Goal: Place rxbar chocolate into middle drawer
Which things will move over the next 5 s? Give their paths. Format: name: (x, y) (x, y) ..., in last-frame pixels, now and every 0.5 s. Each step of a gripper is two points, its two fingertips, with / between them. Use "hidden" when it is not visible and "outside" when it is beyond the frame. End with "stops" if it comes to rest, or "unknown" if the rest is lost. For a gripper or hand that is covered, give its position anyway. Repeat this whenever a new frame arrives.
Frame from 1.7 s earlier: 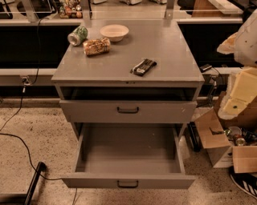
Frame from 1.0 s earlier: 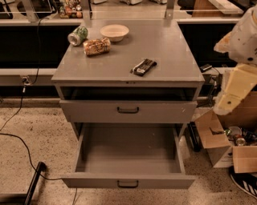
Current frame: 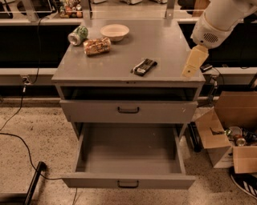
robot gripper: (186, 77)/(191, 40) (174, 71)/(185, 44) (155, 68)/(168, 50) (137, 76)/(146, 60) (131, 78)/(137, 65) (131, 77)/(136, 66) (131, 75)/(135, 67) stops

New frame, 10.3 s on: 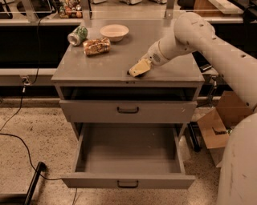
black rxbar chocolate bar: (140, 68) (137, 69) (130, 70) (127, 71) (129, 71) (139, 74) (160, 84) (172, 90) (172, 101) (167, 114) (163, 122)
robot gripper: (131, 74)/(135, 66) (129, 75)/(133, 66) (124, 78)/(128, 65) (122, 79)/(125, 62) (124, 80)/(127, 61) (135, 84)/(138, 63) (155, 94)/(158, 72) (168, 100)/(170, 79) (168, 111)/(171, 90) (162, 124)/(165, 104) (158, 132)/(161, 111)

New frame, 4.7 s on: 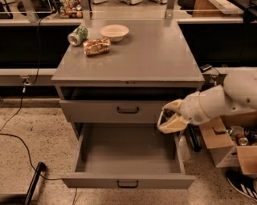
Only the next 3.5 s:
black rxbar chocolate bar: (165, 119) (162, 123) (158, 129) (152, 135) (148, 140) (144, 144) (143, 149) (143, 150)
robot gripper: (160, 129)/(163, 108) (158, 133)/(160, 113) (153, 138)/(156, 119) (147, 144)/(150, 125) (143, 148)/(146, 130) (141, 152)/(143, 134) (139, 156)/(142, 139) (139, 159)/(141, 141)

